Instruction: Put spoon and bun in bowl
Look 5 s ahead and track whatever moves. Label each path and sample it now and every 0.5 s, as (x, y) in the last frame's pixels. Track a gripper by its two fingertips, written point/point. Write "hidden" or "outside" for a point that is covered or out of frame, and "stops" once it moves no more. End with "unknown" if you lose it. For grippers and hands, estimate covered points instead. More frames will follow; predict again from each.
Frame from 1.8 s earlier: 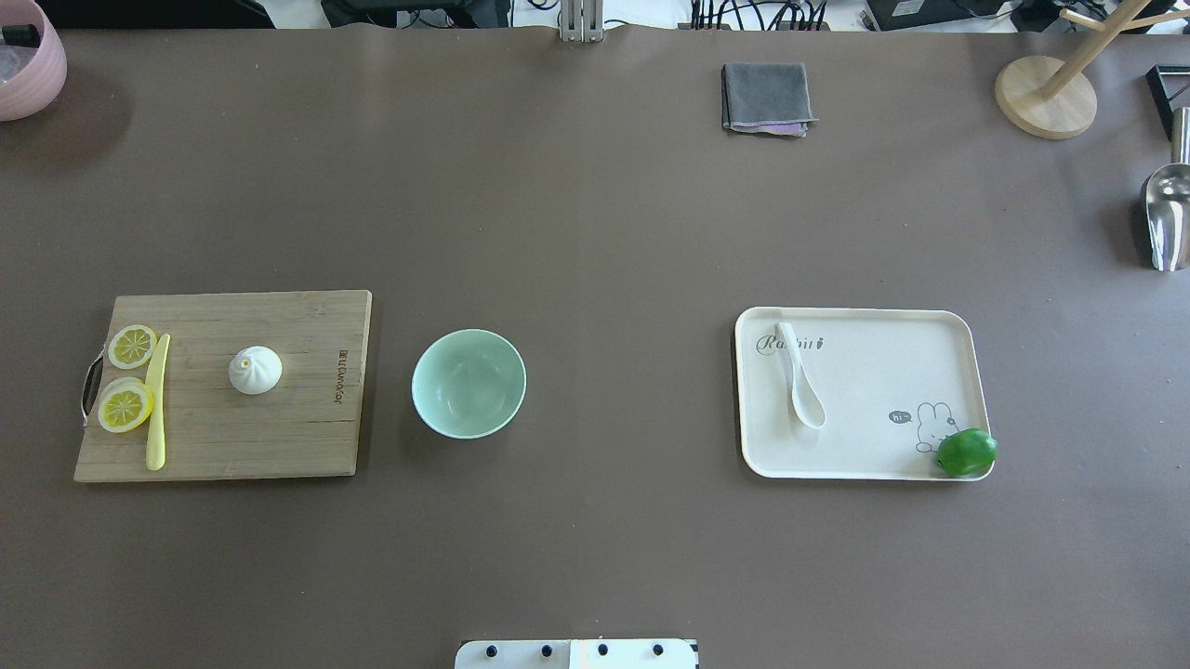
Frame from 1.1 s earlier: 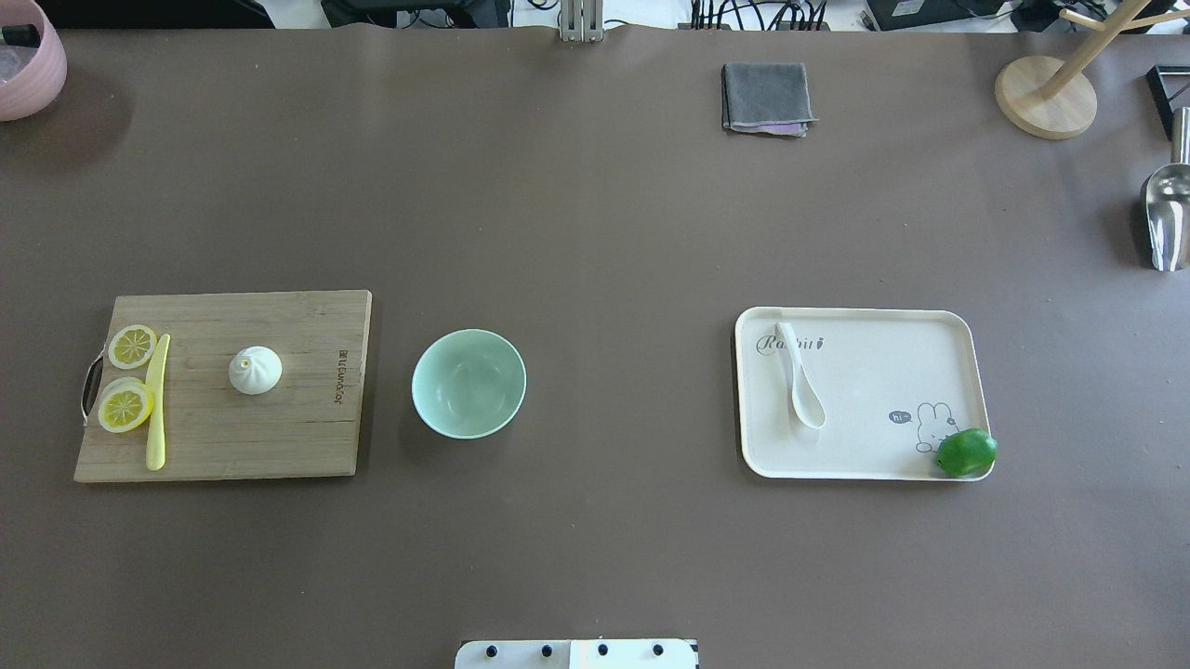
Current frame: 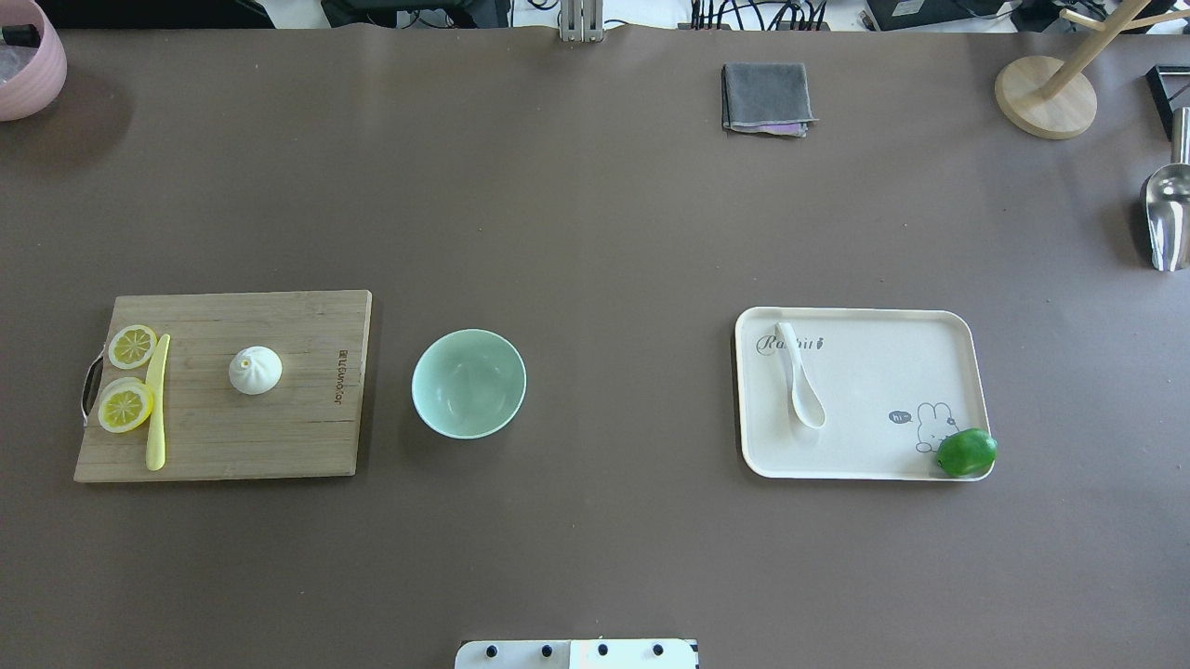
white ceramic spoon: (801, 377) (801, 377) (801, 377) (801, 377) (801, 377) (801, 377) (801, 377) (766, 366) (734, 357) hidden hidden
robot's right gripper: outside outside (1038, 246)/(1110, 232) (858, 324)/(929, 312) (793, 380)/(859, 366) (767, 377)/(821, 366) (770, 369)/(799, 364) (771, 360)/(776, 360) (668, 341)/(673, 342) (550, 352)/(555, 354) (496, 342)/(500, 345)

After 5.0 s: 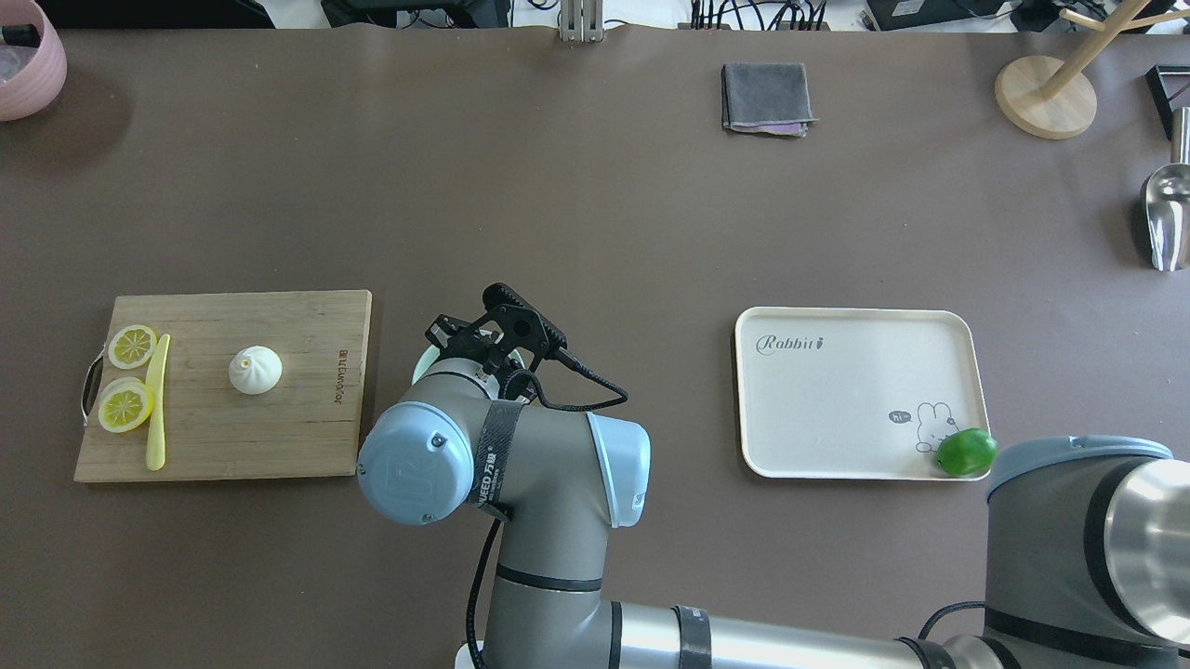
white steamed bun: (255, 370) (255, 370) (255, 370) (255, 370) (255, 370) (255, 370) (260, 366) (328, 353) (386, 358) (428, 375) (461, 388)
robot's left gripper: outside outside outside (63, 256)/(117, 280) (184, 302)/(242, 324) (225, 339)/(279, 361) (251, 352)/(270, 361) (309, 335)/(319, 338) (412, 348)/(419, 350) (435, 348)/(470, 355) (387, 337)/(445, 350)
robot's right gripper: (495, 341)/(500, 345) (489, 329)/(508, 344) (463, 296)/(528, 338) (583, 251)/(659, 278) (733, 220)/(815, 222) (817, 207)/(896, 200) (821, 207)/(900, 200) (821, 206)/(900, 200) (822, 207)/(901, 200) (826, 207)/(904, 201) (918, 191)/(996, 179)

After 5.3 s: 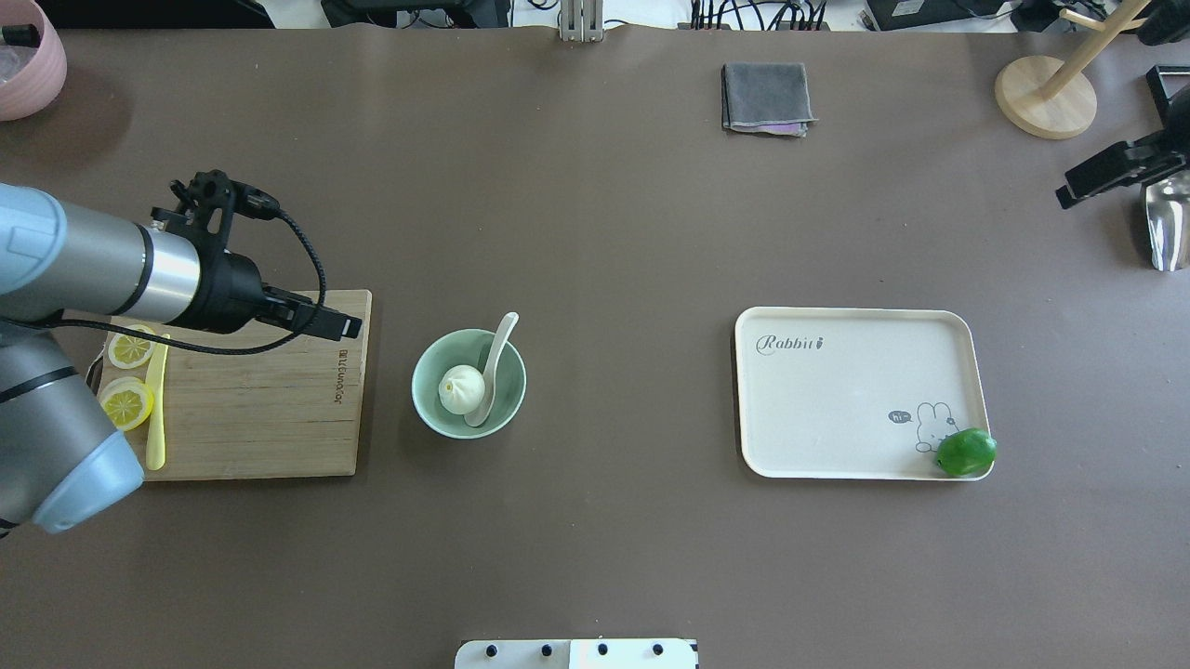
robot's left gripper: (303, 308)/(357, 329) (96, 253)/(145, 286) outside outside outside outside outside outside outside stops
robot's right gripper: (1065, 200)/(1140, 179) outside outside outside outside outside outside outside outside outside outside

